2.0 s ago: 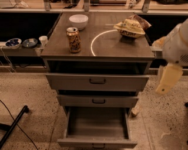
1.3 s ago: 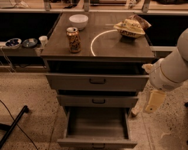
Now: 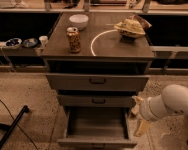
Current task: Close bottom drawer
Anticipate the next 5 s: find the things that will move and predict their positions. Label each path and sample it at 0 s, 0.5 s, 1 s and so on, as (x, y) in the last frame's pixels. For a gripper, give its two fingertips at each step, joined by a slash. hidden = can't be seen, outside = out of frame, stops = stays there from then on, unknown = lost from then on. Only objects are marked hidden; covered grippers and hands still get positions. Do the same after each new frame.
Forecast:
robot gripper: (133, 97)/(135, 135) (126, 103)/(129, 140) (119, 109)/(123, 145) (114, 116)/(122, 149) (112, 121)/(120, 149) (112, 125)/(118, 149) (113, 128)/(115, 149) (114, 131)/(116, 149) (115, 136)/(115, 149) (114, 142)/(114, 149) (112, 140)/(113, 149)

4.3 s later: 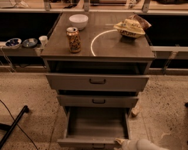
robot gripper: (115, 139)/(114, 149) (113, 142)/(113, 149) (111, 137)/(112, 149) (111, 139)/(112, 149) (112, 138)/(113, 149) (113, 136)/(114, 149) (114, 134)/(115, 149) (114, 141)/(114, 149) (113, 143)/(113, 149) (113, 142)/(112, 149) (113, 141)/(112, 148)

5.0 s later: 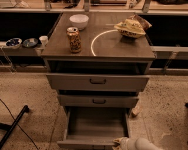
grey drawer with black handle: (97, 129) (97, 128) (97, 126) (97, 124) stops
robot gripper: (113, 141)/(112, 148) (113, 138)/(112, 145) (111, 135)/(110, 142) (110, 132)/(110, 139) (110, 131)/(109, 137) (109, 131)/(108, 137) (108, 125)/(108, 141) (110, 124)/(113, 149) (111, 130)/(114, 149) (110, 138)/(111, 147) (110, 139)/(111, 143)

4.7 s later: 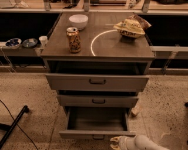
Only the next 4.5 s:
grey drawer with black handle: (97, 123) (97, 123) (97, 122) (97, 121) (97, 120) (98, 118) (98, 115) (98, 113) (98, 111) (98, 110)
robot gripper: (110, 140)/(111, 145) (110, 139)/(111, 142) (111, 136)/(111, 139) (111, 134)/(112, 137) (110, 132)/(111, 135) (109, 129)/(109, 131) (108, 126)/(108, 128) (107, 122)/(107, 124) (105, 120)/(106, 121) (104, 118)/(105, 120)

